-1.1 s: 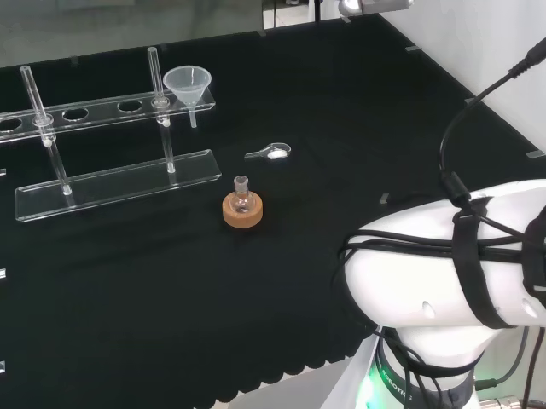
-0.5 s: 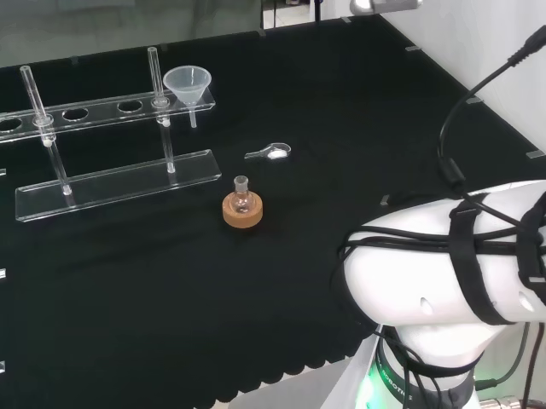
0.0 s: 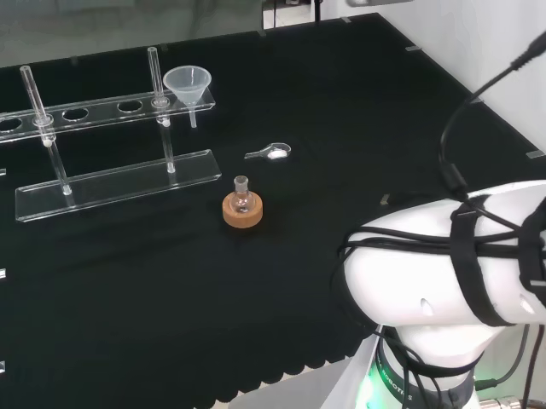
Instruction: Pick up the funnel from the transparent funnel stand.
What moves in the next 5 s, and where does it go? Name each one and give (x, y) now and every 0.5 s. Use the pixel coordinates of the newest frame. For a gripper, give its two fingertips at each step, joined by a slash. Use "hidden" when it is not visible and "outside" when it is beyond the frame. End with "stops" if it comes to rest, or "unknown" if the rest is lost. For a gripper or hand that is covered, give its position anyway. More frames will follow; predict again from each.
robot gripper: outside outside outside outside outside (174, 46)/(177, 29) (170, 76)/(172, 54) (168, 87)/(170, 63) (170, 91)/(171, 66) (171, 95)/(172, 70) (173, 99)/(174, 73)

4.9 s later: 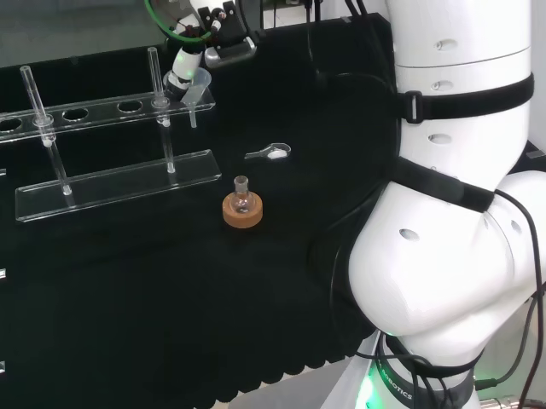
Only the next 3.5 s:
translucent plastic funnel: (189, 89) (189, 89) (189, 89) (189, 90) (189, 92) (189, 93) (189, 76) (188, 59)
robot gripper: (172, 98)/(173, 72) (177, 102)/(177, 76) (181, 106)/(180, 79) (185, 110)/(182, 82) (182, 109)/(181, 85) (180, 109)/(179, 88) (180, 95)/(180, 74) (182, 82)/(181, 60)

